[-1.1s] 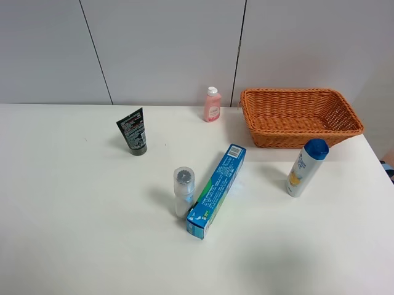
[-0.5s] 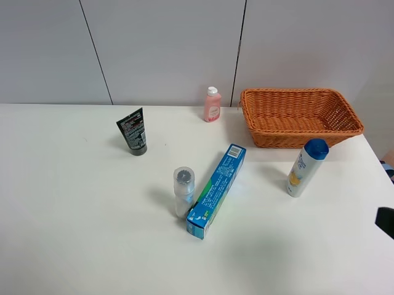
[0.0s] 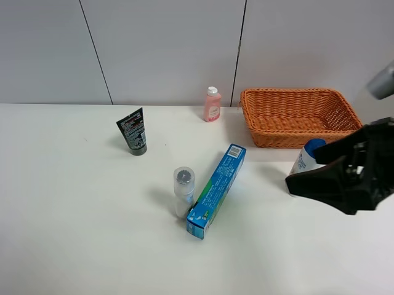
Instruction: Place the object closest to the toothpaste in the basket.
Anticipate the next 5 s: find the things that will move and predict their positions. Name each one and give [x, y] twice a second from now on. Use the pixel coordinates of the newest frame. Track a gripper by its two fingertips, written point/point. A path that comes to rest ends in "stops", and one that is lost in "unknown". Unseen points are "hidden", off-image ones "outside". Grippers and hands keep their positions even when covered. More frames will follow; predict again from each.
clear bottle with silver cap: [184, 192] [184, 192] [184, 192] [184, 192] [195, 178] [243, 123] [291, 67] [281, 101] [279, 111] stops
black robot gripper: [286, 182]/[314, 154] [229, 208]/[245, 178] [191, 215]/[201, 197] [169, 197]/[180, 183] [186, 188]/[194, 170] [235, 128]/[243, 113] [284, 69]/[291, 56] [273, 87]/[286, 84] [275, 69]/[289, 74] outside outside

